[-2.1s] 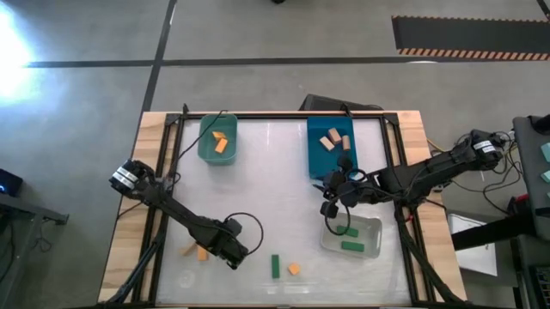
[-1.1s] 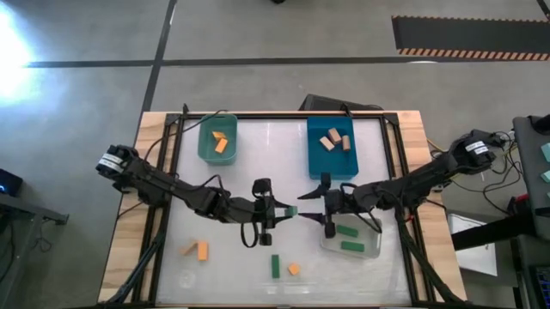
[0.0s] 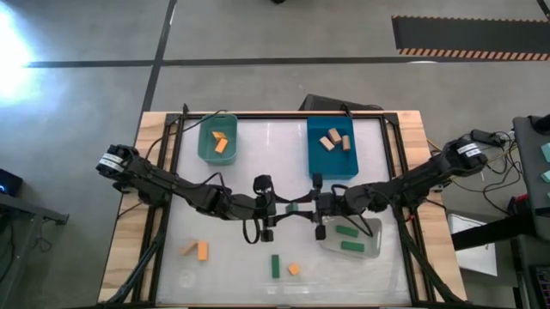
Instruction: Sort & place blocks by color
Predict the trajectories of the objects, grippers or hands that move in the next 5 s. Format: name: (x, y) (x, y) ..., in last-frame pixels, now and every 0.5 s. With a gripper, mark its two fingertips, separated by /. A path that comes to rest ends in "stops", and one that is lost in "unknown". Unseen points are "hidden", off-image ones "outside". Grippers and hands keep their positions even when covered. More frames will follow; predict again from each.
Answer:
short green block: (292, 208) (307, 206) hidden hidden (347, 224) (349, 224) (349, 224) hidden hidden hidden hidden
robot's left gripper: (292, 203)/(293, 212) (291, 199)/(292, 209) (283, 178)/(284, 188) (273, 163)/(275, 172) (273, 164)/(275, 173) (272, 170)/(275, 178) (274, 187)/(276, 195) stops
robot's right gripper: (288, 210)/(288, 204) (302, 210)/(302, 204) (336, 223)/(337, 218) (346, 230)/(348, 226) (344, 232)/(348, 222) (323, 222)/(324, 210) (300, 238)/(298, 226) (294, 264)/(289, 251) (299, 276)/(292, 259) (296, 274)/(291, 261) (296, 267)/(293, 260)

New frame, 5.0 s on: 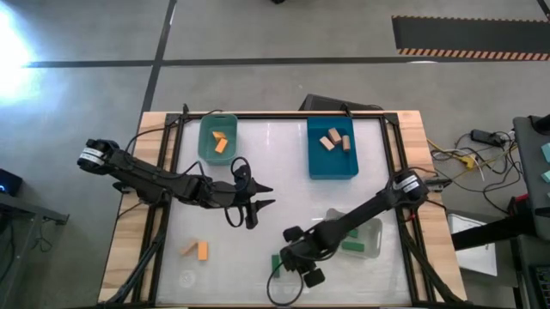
orange cube: hidden (287, 228) (290, 205) (290, 194) (288, 193) (288, 197) (288, 197) (289, 198) (289, 197) (287, 192) (279, 175)
robot's left gripper: (273, 190)/(275, 199) (274, 190)/(276, 199) (279, 186)/(281, 196) (282, 193)/(282, 203) (283, 188)/(285, 204) (290, 188)/(292, 207) (290, 192)/(291, 202) (290, 192)/(291, 200) (290, 191)/(291, 199) (290, 189)/(291, 198) (265, 152)/(270, 159)
robot's right gripper: (296, 267)/(293, 260) (292, 236)/(290, 229) (292, 207)/(292, 199) (290, 199)/(291, 191) (289, 199)/(289, 191) (289, 202)/(289, 194) (289, 203)/(289, 193) (289, 204)/(289, 190) (291, 203)/(291, 186) (295, 205)/(295, 190) (310, 196)/(311, 182)

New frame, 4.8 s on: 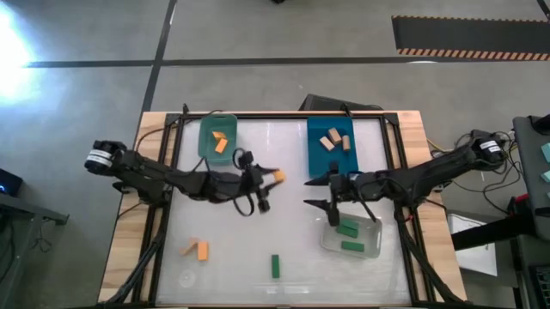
orange cube: (279, 175) hidden hidden (227, 134) hidden hidden (229, 132) stops
plain wooden block: (189, 248) (189, 248) (189, 248) (189, 248) (189, 248) (189, 248) (189, 248) hidden hidden hidden (245, 215)
robot's left gripper: (280, 170)/(283, 178) (236, 128)/(241, 132) (222, 120)/(227, 122) (223, 121)/(230, 124) (226, 122)/(234, 126) (239, 143)/(246, 149) (235, 205)/(240, 211) (188, 248)/(194, 255) (178, 245)/(184, 253) (181, 247)/(181, 248) (221, 227)/(221, 229)

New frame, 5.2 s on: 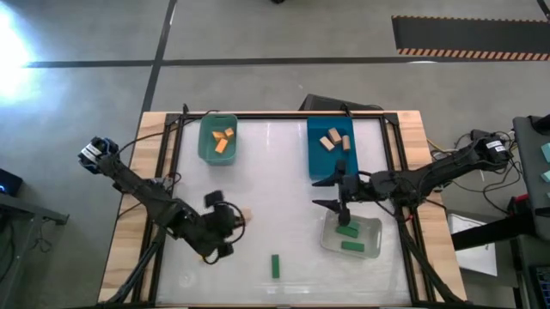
plain wooden block: (245, 215) (274, 203) (290, 199) (306, 195) (314, 193) (315, 191) (314, 191) (318, 171) (326, 147) hidden hidden
robot's left gripper: (243, 221)/(244, 223) (275, 205)/(276, 208) (295, 197)/(295, 199) (308, 197)/(309, 199) (316, 197)/(316, 199) (315, 196)/(316, 199) (312, 193)/(313, 205) (287, 182)/(290, 195) (276, 178)/(279, 191) (274, 176)/(277, 189) (272, 173)/(275, 187)
robot's right gripper: (312, 200)/(311, 185) (313, 200)/(312, 185) (314, 199)/(312, 184) (313, 200)/(312, 185) (313, 200)/(312, 186) (312, 196)/(312, 192) (312, 196)/(312, 193) (317, 176)/(317, 173) (322, 142)/(324, 140) (325, 132)/(327, 131) (316, 133)/(319, 133)

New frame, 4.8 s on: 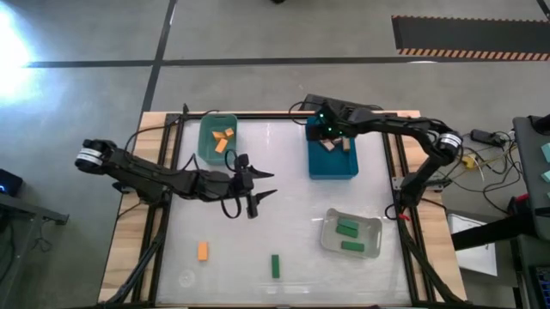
robot's left gripper: (274, 176)/(277, 189) (271, 173)/(274, 186) (270, 176)/(272, 189) (267, 181)/(270, 194) (269, 194)/(271, 206) stops
robot's right gripper: (319, 132)/(322, 132) (314, 137)/(317, 137) (309, 134)/(317, 133) (296, 164)/(301, 158) (288, 214)/(287, 204) (282, 261)/(275, 253) (279, 267)/(270, 259) (280, 266)/(269, 258) (280, 269)/(270, 262) (279, 267)/(272, 263) (276, 264)/(272, 261)

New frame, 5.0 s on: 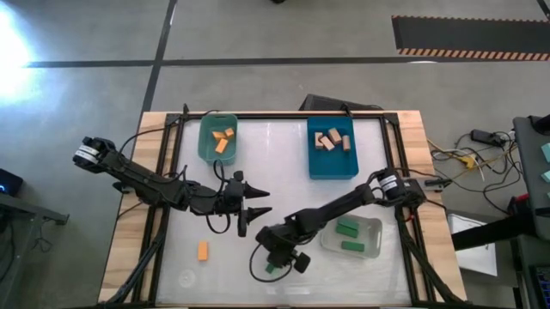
long green block: (274, 263) (278, 243) (312, 221) (331, 229) (350, 238) stops
robot's left gripper: (270, 195)/(272, 207) (270, 195)/(272, 207) (270, 195)/(272, 207) (270, 195)/(272, 207) (270, 195)/(272, 208) (245, 213)/(250, 220) (201, 242)/(209, 247) (197, 249)/(206, 253) (200, 252)/(208, 256) (202, 248)/(204, 249) (208, 209)/(209, 210)
robot's right gripper: (276, 264)/(272, 261) (281, 246)/(278, 240) (313, 224)/(313, 218) (346, 227)/(348, 223) (349, 230)/(355, 223) (334, 222)/(339, 211) (330, 216)/(334, 204) stops

